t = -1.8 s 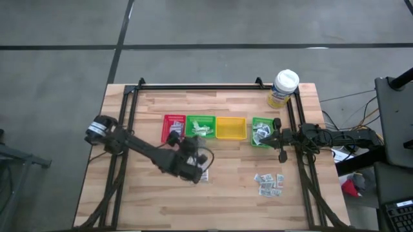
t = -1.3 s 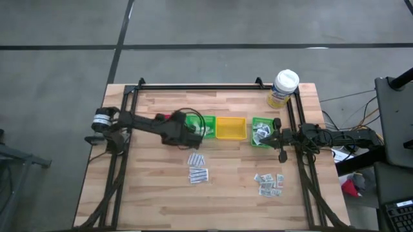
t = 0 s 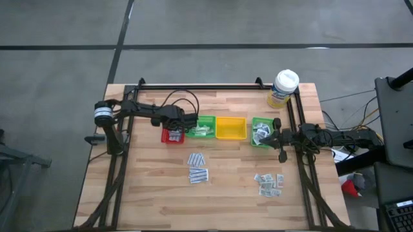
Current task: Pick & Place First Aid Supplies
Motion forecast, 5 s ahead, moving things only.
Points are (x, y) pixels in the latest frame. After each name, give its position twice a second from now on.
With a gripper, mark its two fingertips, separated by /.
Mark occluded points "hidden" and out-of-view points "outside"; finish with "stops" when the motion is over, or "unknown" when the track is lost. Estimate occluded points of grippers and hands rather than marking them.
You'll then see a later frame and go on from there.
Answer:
robot's left gripper: (172, 124)/(172, 124) (172, 123)/(172, 123) (170, 121)/(174, 122) (176, 126)/(181, 127) (188, 152)/(192, 156) (192, 161)/(195, 165) (193, 159)/(196, 164) (197, 159)/(197, 165) stops

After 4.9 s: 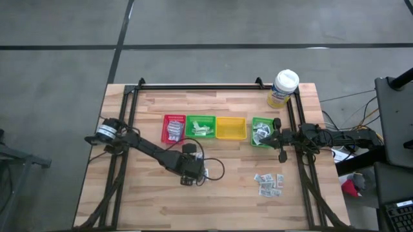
white and blue bandage packet: (194, 159) (195, 158) (196, 158) (200, 155) (200, 146) (183, 133) (177, 130) (175, 133) stops
robot's left gripper: (197, 162)/(197, 165) (196, 165)/(196, 165) (198, 164)/(198, 164) (205, 163)/(205, 163) (201, 149)/(201, 149) (184, 136)/(184, 136) (181, 130)/(181, 130) (179, 124)/(179, 124) (178, 128)/(178, 128) stops

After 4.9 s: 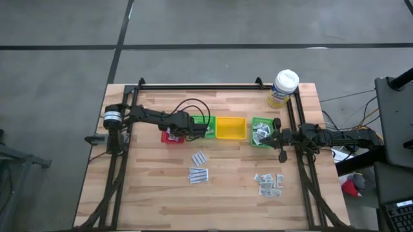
robot's left gripper: (179, 128)/(179, 128) (179, 128)/(180, 128) (180, 124)/(184, 126) (190, 133)/(193, 136) (201, 154)/(203, 158) (200, 158)/(202, 163) (192, 157)/(195, 161) (196, 151)/(199, 156) stops

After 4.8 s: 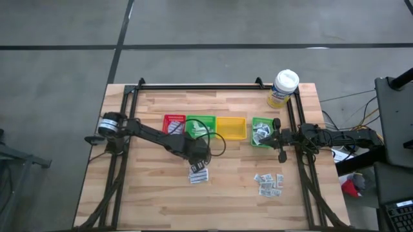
white and blue bandage packet: hidden hidden (199, 159) (200, 158) (201, 157) hidden (212, 143) (205, 131) hidden hidden hidden
robot's left gripper: (196, 150)/(199, 156) (196, 151)/(198, 156) (198, 153)/(199, 156) (198, 154)/(198, 154) (198, 152)/(198, 152) (214, 165)/(214, 165) (211, 136)/(211, 136) (195, 121)/(195, 121) (185, 121)/(185, 121) (177, 123)/(177, 123) (170, 126)/(170, 126)

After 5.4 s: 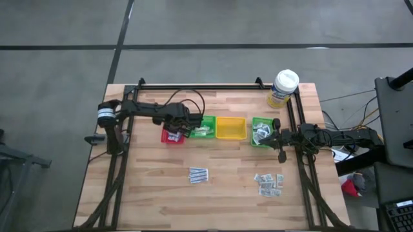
robot's left gripper: (172, 127)/(172, 127) (172, 129)/(172, 129) (172, 126)/(174, 127) (174, 128)/(177, 130) (189, 146)/(191, 150) (197, 166)/(199, 169) (197, 168)/(199, 172) (197, 168)/(199, 172) (196, 166)/(198, 169) (192, 164)/(195, 167) (194, 163)/(198, 165)

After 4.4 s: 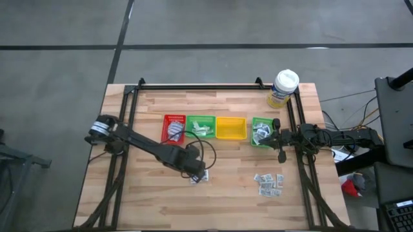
robot's left gripper: (192, 164)/(195, 167) (194, 163)/(197, 165) (194, 167)/(197, 169) (198, 171)/(201, 174) (208, 178)/(211, 181) (211, 178)/(213, 181) (211, 175)/(214, 178) (213, 173)/(216, 176) (214, 168)/(217, 170) (211, 172)/(218, 177) (210, 176)/(217, 180)

